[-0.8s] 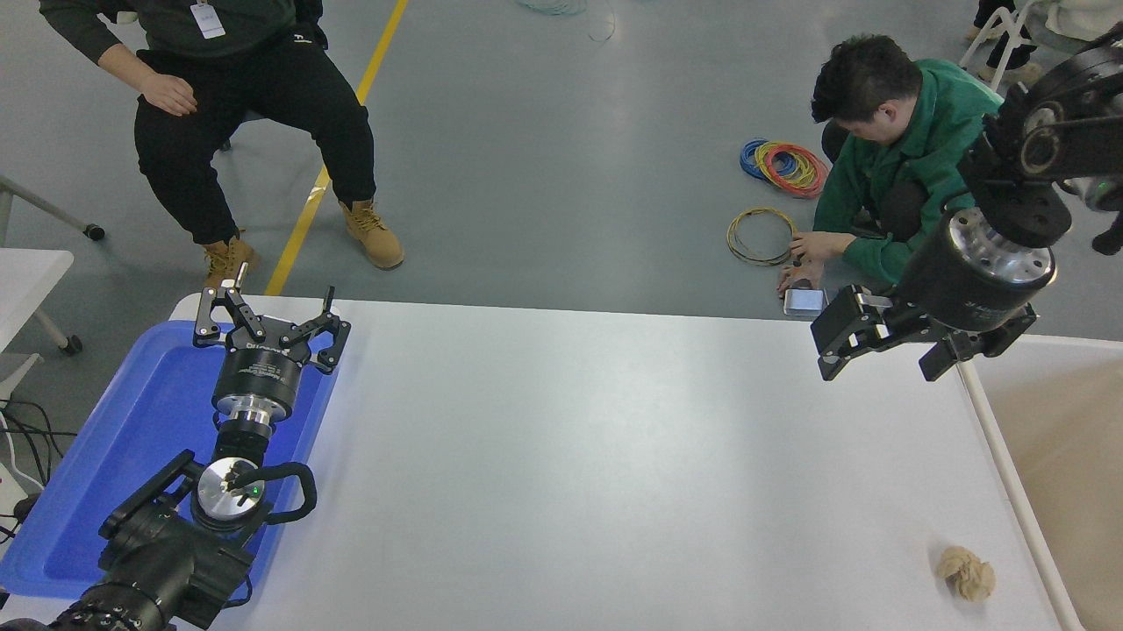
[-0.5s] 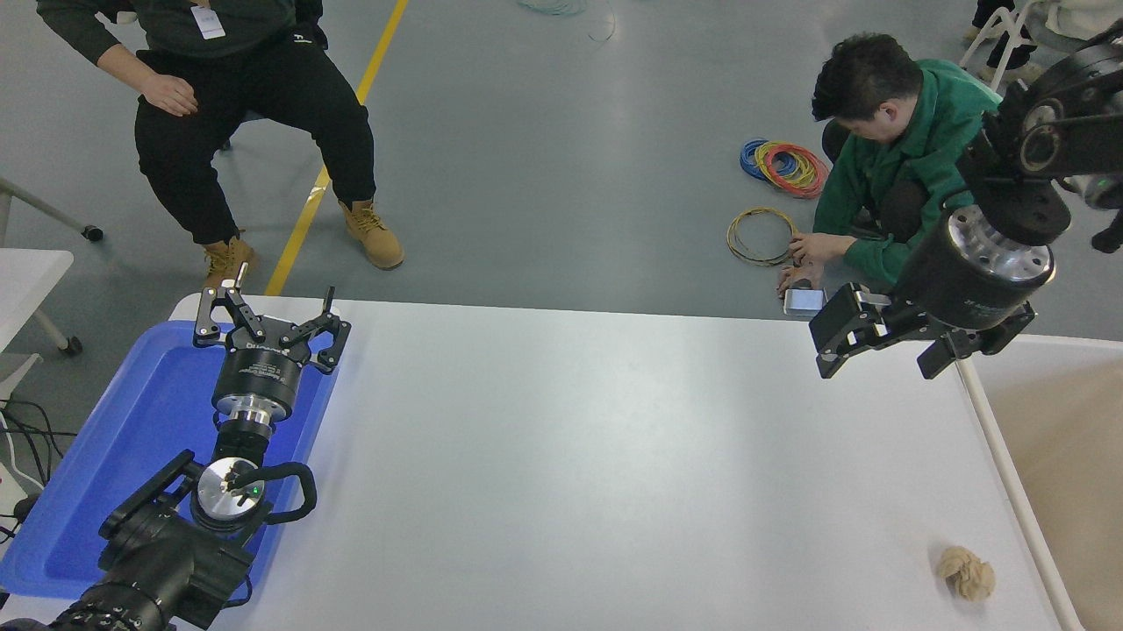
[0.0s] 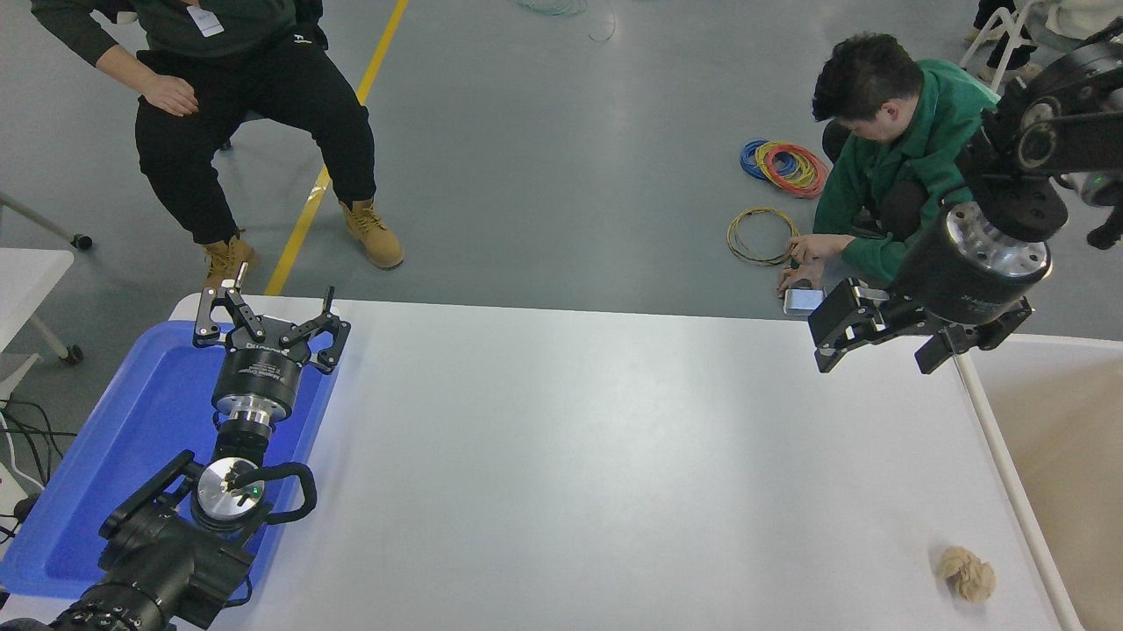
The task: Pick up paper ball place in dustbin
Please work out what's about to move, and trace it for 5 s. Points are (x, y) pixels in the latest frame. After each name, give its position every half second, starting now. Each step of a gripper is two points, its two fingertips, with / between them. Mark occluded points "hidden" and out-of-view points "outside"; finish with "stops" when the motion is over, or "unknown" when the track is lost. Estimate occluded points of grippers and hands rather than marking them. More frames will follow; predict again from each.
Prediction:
crumpled brown paper ball: (965, 573) (965, 573) (965, 573) (965, 573) (965, 573) (965, 573) (965, 573) (965, 573) (965, 573) (965, 573) (988, 579)
robot's right gripper: (827, 363)/(920, 365) (835, 344)/(926, 349) (896, 308)/(989, 319) (1023, 342)/outside (1081, 440)/outside (1025, 510)/(1116, 557) (990, 532)/(1074, 581) (953, 537)/(1032, 583) (949, 546)/(1026, 589) (940, 553)/(1006, 584) (983, 577)/(983, 577)

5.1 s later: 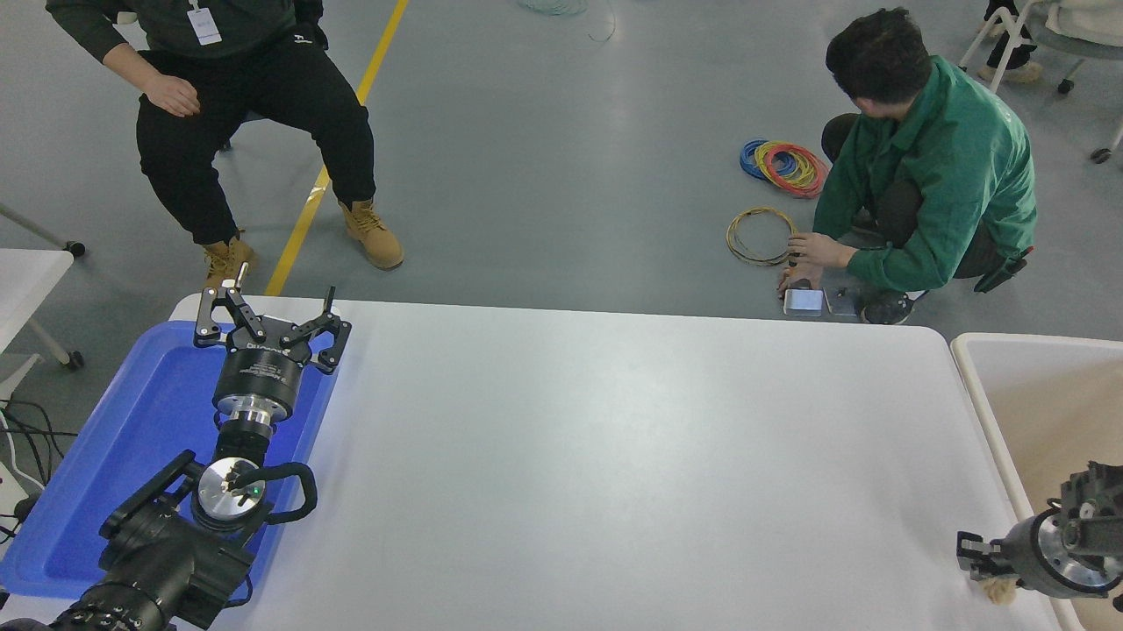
crumpled brown paper ball: (995, 580) (1000, 476) (1006, 323) (1033, 231) (1043, 222) hidden hidden hidden hidden hidden hidden
robot's right gripper: (992, 576)/(992, 576) (1001, 494)/(1001, 494) (990, 322)/(990, 322) (1026, 224)/(1026, 224) (1021, 215)/(1021, 215) outside outside outside (1118, 433)/outside (1105, 425)/outside (1108, 288)/outside

